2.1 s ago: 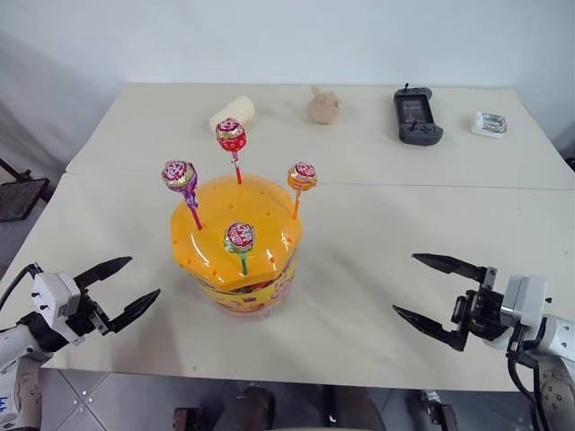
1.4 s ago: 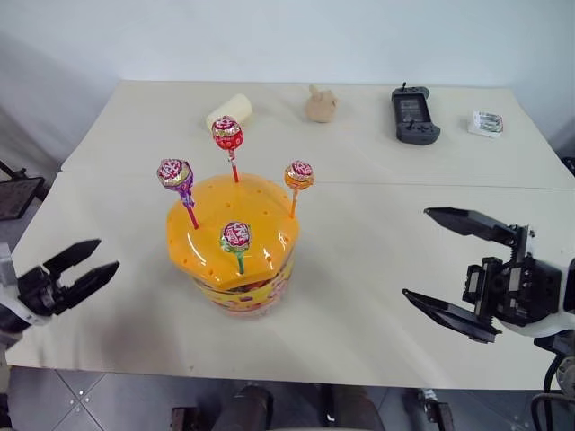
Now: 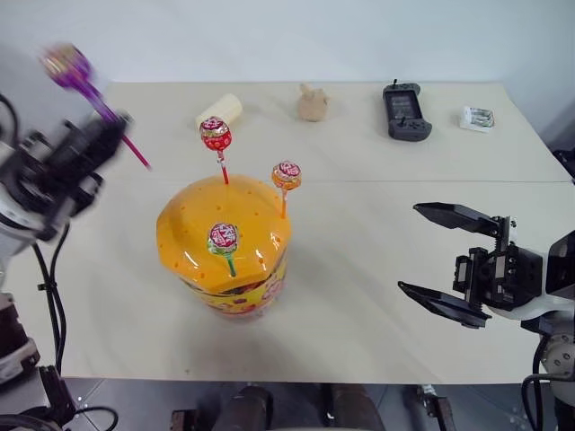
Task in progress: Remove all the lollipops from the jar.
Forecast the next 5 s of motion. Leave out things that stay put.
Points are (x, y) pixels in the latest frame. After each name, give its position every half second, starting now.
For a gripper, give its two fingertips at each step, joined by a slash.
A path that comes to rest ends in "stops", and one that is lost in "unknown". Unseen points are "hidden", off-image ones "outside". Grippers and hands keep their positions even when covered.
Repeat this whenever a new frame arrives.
purple lollipop: (87, 94) (81, 260) (104, 282) hidden hidden hidden hidden hidden hidden hidden hidden
orange lollipop: (286, 183) (287, 184) (287, 184) (286, 185) (296, 177) (408, 163) (473, 272) (467, 281) (467, 284) hidden (462, 281)
green lollipop: (224, 244) (225, 247) (225, 248) (224, 250) (215, 251) (223, 249) (208, 244) (196, 249) (204, 255) (197, 257) (221, 270)
red lollipop: (217, 143) (214, 144) (214, 144) (212, 144) (203, 142) (210, 141) (196, 143) (190, 142) (195, 145) (182, 148) (178, 146)
left gripper: (127, 116)/(125, 123) (90, 268)/(93, 269) (99, 268)/(105, 281) (96, 213)/(104, 244) (107, 211)/(112, 247) (119, 230)/(119, 273) (147, 272)/(141, 324) (132, 259)/(131, 305) (91, 261)/(95, 297) (71, 261)/(77, 293) (77, 255)/(83, 290)
right gripper: (412, 207)/(398, 283) (395, 212)/(385, 281) (348, 193)/(340, 255) (289, 169)/(285, 223) (288, 185)/(286, 191) (398, 169)/(395, 175) (464, 260)/(461, 272) (387, 217)/(390, 262) (245, 218)/(266, 279) (183, 240)/(207, 297) (226, 257)/(230, 278)

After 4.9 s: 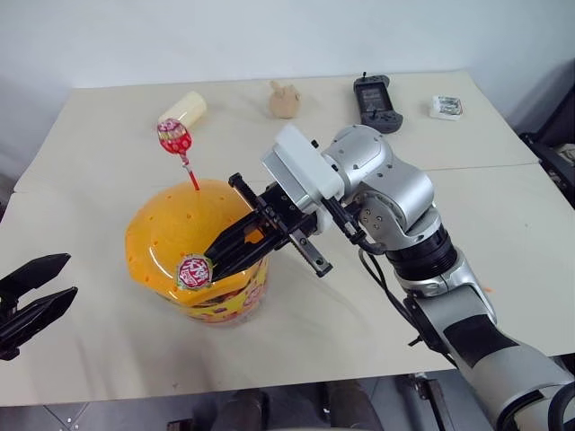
orange lollipop: (462, 281) (463, 280) (465, 279) (465, 279) (462, 279) hidden (455, 276) (455, 276) (456, 275) (452, 273) (450, 273)
green lollipop: (196, 272) (321, 264) (447, 257) (487, 257) hidden hidden (467, 253) hidden (468, 253) (463, 251) (462, 251)
red lollipop: (177, 145) (180, 146) (184, 146) (183, 146) (175, 148) (167, 145) (168, 126) (199, 81) (435, 185) (477, 260) (465, 267)
left gripper: (71, 255)/(78, 288) (102, 253)/(104, 296) (132, 250)/(130, 304) (130, 247)/(129, 299) (78, 229)/(88, 262) (63, 229)/(77, 256) (67, 224)/(81, 254) (76, 215)/(89, 251) (122, 223)/(125, 274) (122, 233)/(118, 286) (89, 245)/(97, 275)
right gripper: (201, 258)/(207, 280) (323, 255)/(325, 270) (445, 252)/(444, 260) (457, 233)/(450, 250) (310, 140)/(305, 172) (200, 131)/(193, 173) (162, 141)/(157, 177) (166, 104)/(167, 112) (420, 194)/(417, 198) (473, 254)/(468, 268) (457, 210)/(443, 244)

